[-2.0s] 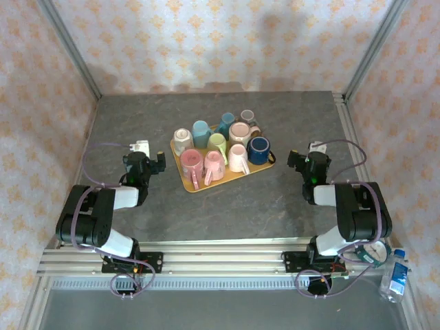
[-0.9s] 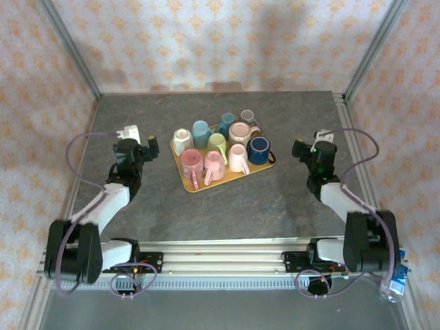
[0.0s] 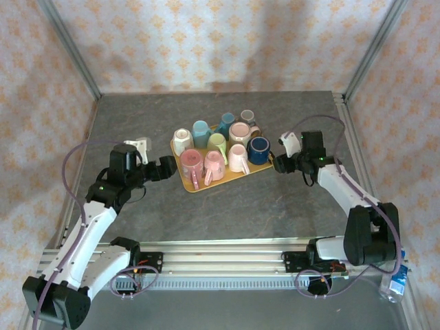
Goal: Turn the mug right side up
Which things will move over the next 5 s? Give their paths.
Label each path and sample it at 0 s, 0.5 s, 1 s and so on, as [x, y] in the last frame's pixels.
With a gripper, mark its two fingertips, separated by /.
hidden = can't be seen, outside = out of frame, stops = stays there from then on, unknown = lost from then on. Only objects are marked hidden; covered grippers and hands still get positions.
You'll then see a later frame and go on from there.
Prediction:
dark blue mug: [260, 151] [260, 151] [260, 151] [260, 150] [260, 150] [259, 146] [253, 130] [247, 114] [239, 100] [229, 97] [226, 97]
robot's left gripper: [152, 164]/[174, 161] [155, 165]/[176, 162] [156, 167]/[177, 163] [157, 167]/[177, 163] [157, 166]/[177, 163] [154, 164]/[175, 161] [162, 159]/[179, 151] [181, 146]/[187, 135] [201, 132]/[201, 123] [216, 129]/[215, 121] [217, 124]/[215, 116]
robot's right gripper: [275, 161]/[285, 156] [271, 159]/[279, 152] [269, 160]/[274, 152] [268, 156]/[272, 152] [269, 156]/[270, 155] [272, 152]/[273, 151] [274, 134]/[275, 134] [263, 114]/[264, 115] [242, 113]/[242, 114] [233, 110]/[233, 111] [229, 111]/[229, 112]

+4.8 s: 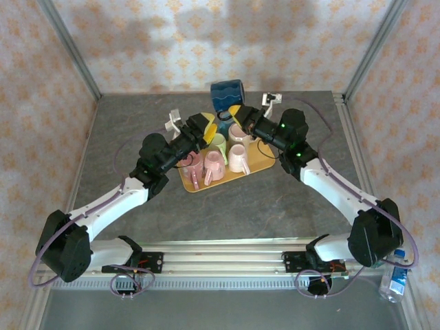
dark blue mug: [228, 96] [223, 97] [220, 98] [217, 98] [217, 98] [200, 97] [181, 102] [161, 106] [145, 111] [142, 114] [142, 115]
robot's left gripper: [215, 124]/[213, 116] [219, 123]/[217, 116] [215, 118]/[214, 112] [213, 116]/[213, 114] [214, 114]/[214, 114] [195, 111]/[196, 111] [167, 115]/[168, 114] [145, 123]/[146, 123] [142, 126]/[143, 126] [143, 125]/[144, 125] [140, 121]/[149, 119]
robot's right gripper: [231, 110]/[231, 111] [226, 111]/[226, 112] [221, 112]/[221, 113] [220, 113]/[220, 114] [220, 109]/[221, 115] [223, 119]/[229, 125] [234, 126]/[246, 128] [232, 137]/[244, 138] [228, 140]/[238, 140] [224, 139]/[233, 140] [224, 138]/[233, 139]

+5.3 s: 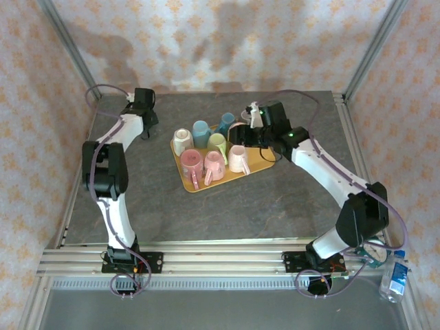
pale pink tapered mug: [238, 159] [238, 159] [238, 159] [238, 159] [238, 159] [238, 158] [238, 154] [236, 139] [232, 121] [230, 109] [230, 103]
robot's left gripper: [136, 121]/[147, 117] [148, 122]/[161, 117] [170, 151]/[180, 150] [174, 159]/[184, 158] [175, 160]/[185, 158] [176, 160]/[185, 158] [176, 158]/[185, 156] [180, 149]/[187, 145] [197, 137]/[200, 131] [214, 131]/[215, 125] [222, 124]/[221, 119]
robot's right gripper: [230, 136]/[240, 136] [252, 144]/[263, 143] [252, 161]/[263, 159] [246, 171]/[254, 168] [242, 168]/[249, 165] [242, 167]/[246, 165] [244, 162]/[246, 161] [242, 150]/[244, 150] [233, 132]/[235, 132] [230, 123]/[231, 123] [229, 118]/[230, 119]

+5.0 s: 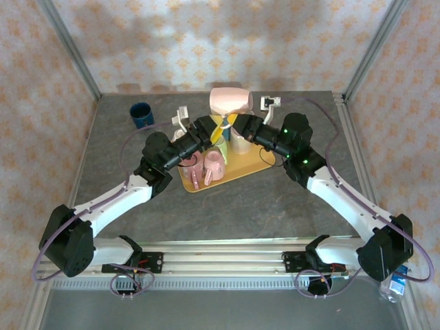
pale pink tapered mug: [230, 103] [230, 101] [232, 100] [231, 101] [205, 105] [173, 111] [140, 125] [126, 132] stops
robot's left gripper: [222, 124]/[221, 118] [222, 120]/[222, 116] [223, 115]/[223, 115] [222, 115]/[222, 115] [202, 112]/[202, 112] [168, 126]/[169, 126] [138, 138]/[138, 138] [128, 139]/[129, 139] [133, 143]/[134, 143] [132, 139]/[133, 138] [124, 135]/[136, 130]
robot's right gripper: [229, 118]/[230, 119] [228, 117]/[229, 118] [228, 115]/[229, 116] [227, 114]/[230, 118] [236, 125]/[244, 128] [242, 142]/[254, 140] [238, 145]/[250, 143] [229, 146]/[241, 144] [226, 146]/[237, 144] [225, 144]/[236, 143] [227, 140]/[238, 139]

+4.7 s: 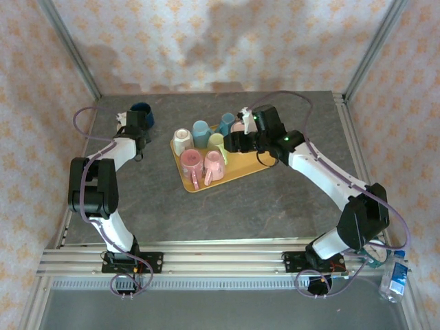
robot's left gripper: [128, 138]/[137, 135] [123, 133]/[135, 127] [166, 144]/[178, 143] [177, 151]/[188, 151] [182, 152]/[192, 153] [184, 153]/[194, 154] [184, 153]/[194, 154] [185, 152]/[194, 154] stops
robot's right gripper: [225, 143]/[235, 141] [233, 138]/[245, 137] [255, 138]/[267, 137] [263, 141]/[272, 133] [260, 137]/[263, 126] [259, 139]/[260, 127] [254, 138]/[255, 126] [256, 145]/[256, 135] [252, 141]/[253, 133] [254, 142]/[254, 139] [257, 149]/[258, 146]

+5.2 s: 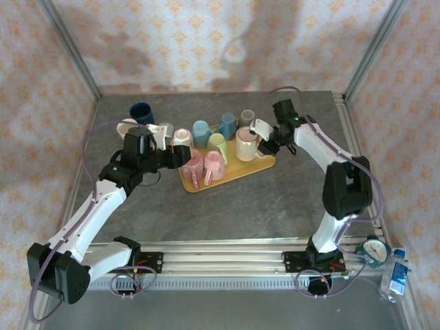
iridescent pink mug: [247, 144] [244, 118] [231, 105] [223, 95] [218, 94] [211, 97] [209, 100] [205, 104] [169, 124] [127, 135] [114, 142]
robot's left gripper: [182, 151]/[191, 151] [187, 141]/[195, 138] [187, 131]/[191, 125] [195, 124]/[196, 117] [209, 119]/[209, 112] [210, 116]/[211, 111] [210, 114]/[210, 112] [201, 119]/[203, 117] [165, 136]/[169, 134] [126, 146]/[130, 145] [115, 157]/[119, 155]
robot's right gripper: [260, 148]/[262, 145] [254, 128]/[257, 127] [233, 121]/[235, 122] [227, 111]/[228, 112] [222, 110]/[223, 111] [216, 115]/[217, 117] [216, 111]/[218, 115] [225, 120]/[234, 125] [238, 133]/[252, 133] [232, 140]/[245, 139] [230, 140]/[244, 138]

